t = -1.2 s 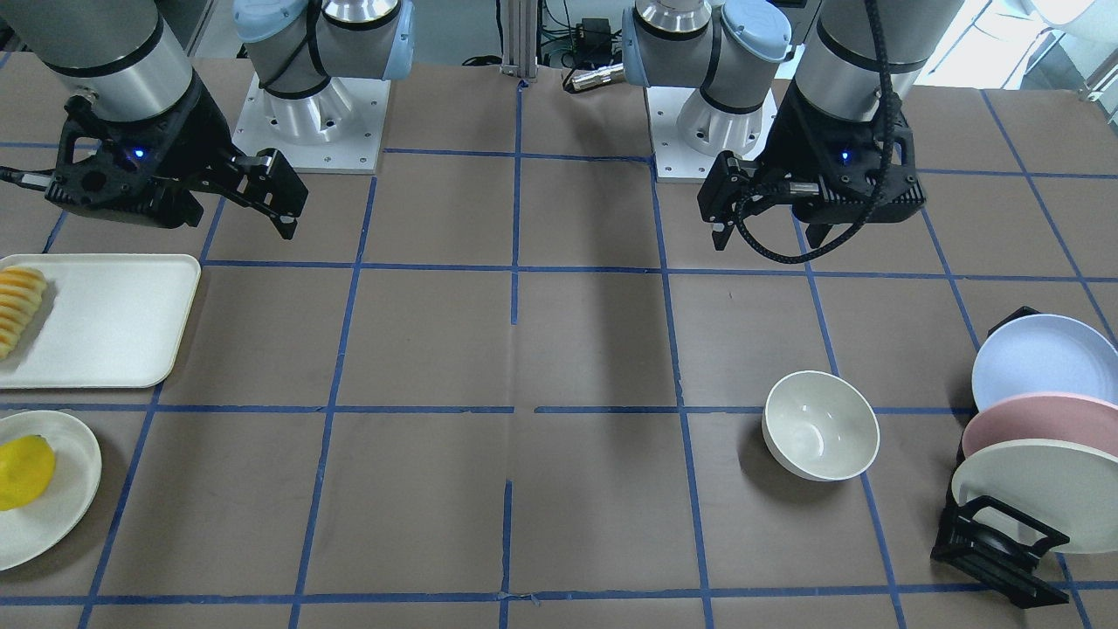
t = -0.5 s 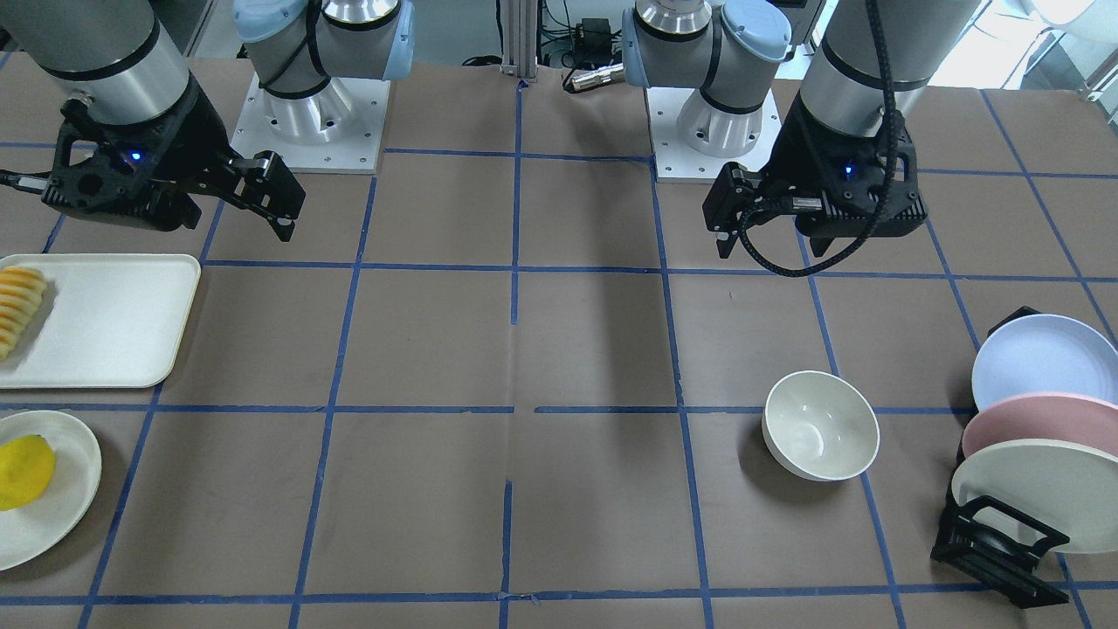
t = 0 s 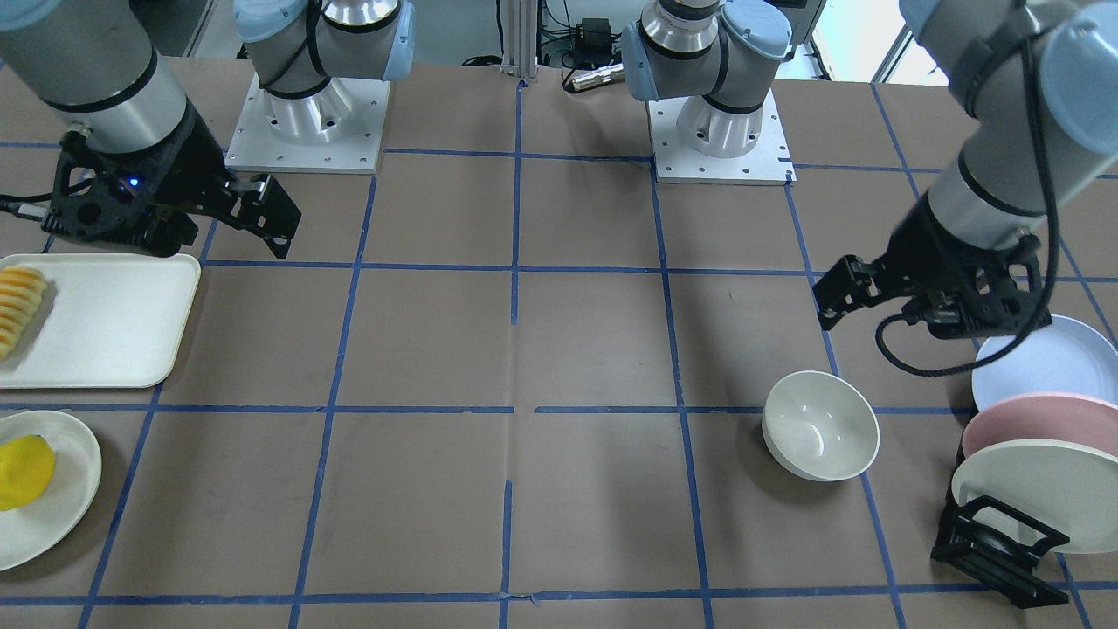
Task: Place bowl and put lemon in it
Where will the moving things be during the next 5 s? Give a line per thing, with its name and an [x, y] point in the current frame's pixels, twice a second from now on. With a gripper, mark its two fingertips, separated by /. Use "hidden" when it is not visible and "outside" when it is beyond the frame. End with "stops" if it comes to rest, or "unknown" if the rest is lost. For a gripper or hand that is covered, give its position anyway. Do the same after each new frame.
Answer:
white bowl: [819, 426] [819, 426] [814, 426] [768, 421] [721, 417] [624, 410] [507, 403] stops
yellow lemon: [21, 472] [21, 472] [21, 472] [21, 472] [21, 472] [18, 470] [24, 458] [57, 428] [156, 407] [282, 390] [409, 373]
robot's left gripper: [909, 336]/[835, 340] [915, 403]/[851, 405] [908, 435]/[848, 434] [871, 434]/[867, 434] [833, 424]/[833, 424] [655, 417]/[655, 417] [555, 403]/[555, 403] [558, 405]/[551, 405] [622, 401]/[557, 398] [730, 329]/[651, 328] [783, 258]/[699, 260]
robot's right gripper: [273, 266]/[190, 252] [154, 339]/[69, 325] [53, 410]/outside [19, 459]/outside [43, 470]/outside [49, 474]/outside [39, 462]/outside [83, 429]/[31, 424] [193, 398]/[139, 393] [351, 369]/[298, 362] [451, 356]/[401, 349]

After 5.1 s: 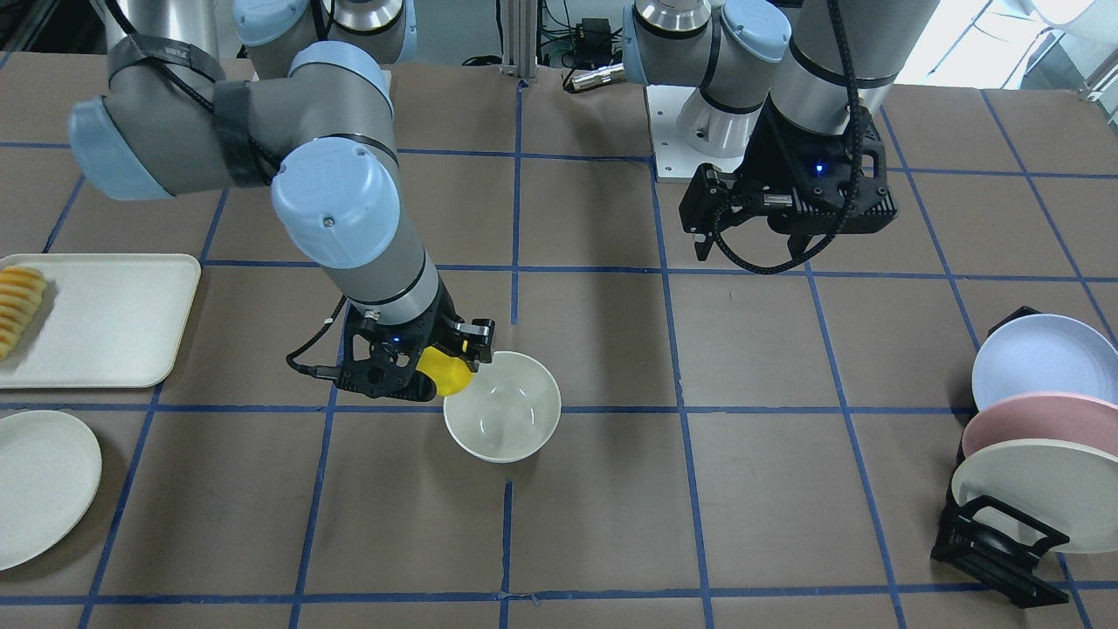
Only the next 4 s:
yellow lemon: [444, 369] [482, 392] [506, 408] stops
robot's right gripper: [469, 361]/[420, 355] [515, 399]/[469, 391] [529, 395]/[486, 385] [530, 400]/[487, 392] [529, 408]/[486, 400] [527, 413]/[475, 404] [524, 407]/[459, 394] [427, 365]/[356, 348] [263, 331]/[189, 304]

